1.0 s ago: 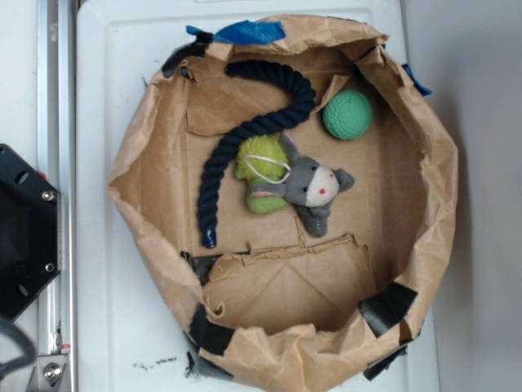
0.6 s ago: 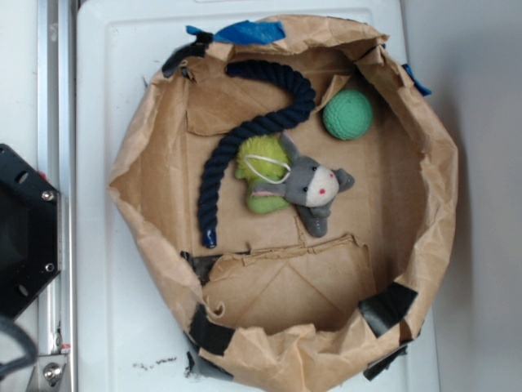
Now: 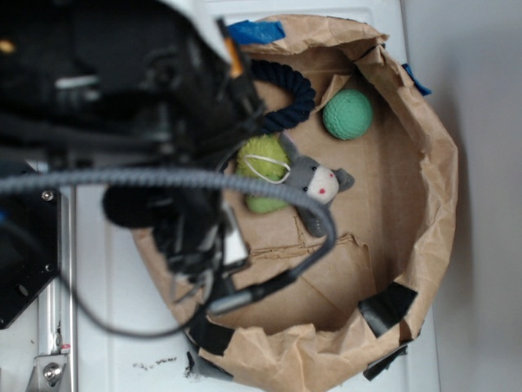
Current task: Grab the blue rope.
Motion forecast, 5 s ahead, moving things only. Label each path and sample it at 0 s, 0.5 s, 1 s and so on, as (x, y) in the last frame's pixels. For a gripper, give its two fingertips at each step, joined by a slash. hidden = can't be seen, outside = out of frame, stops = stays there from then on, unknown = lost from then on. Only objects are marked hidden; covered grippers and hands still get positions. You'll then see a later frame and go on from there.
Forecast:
dark blue rope: (247, 132) (247, 132) (247, 132) (247, 132) (247, 132) (247, 132) (247, 132) (249, 135) (250, 138) (251, 140) (251, 142)
grey and green plush donkey: (292, 181) (292, 181) (292, 181) (292, 181) (292, 181) (292, 181) (292, 181) (297, 180) (303, 180) (306, 181) (309, 183)
robot's right gripper: (189, 140)/(219, 253) (202, 127)/(242, 206) (221, 131)/(258, 203) (235, 167)/(276, 245) (220, 169)/(251, 240) (202, 143)/(240, 207) (195, 122)/(234, 182) (218, 141)/(253, 198) (235, 159)/(255, 211) (241, 170)/(251, 199) (240, 167)/(249, 195)

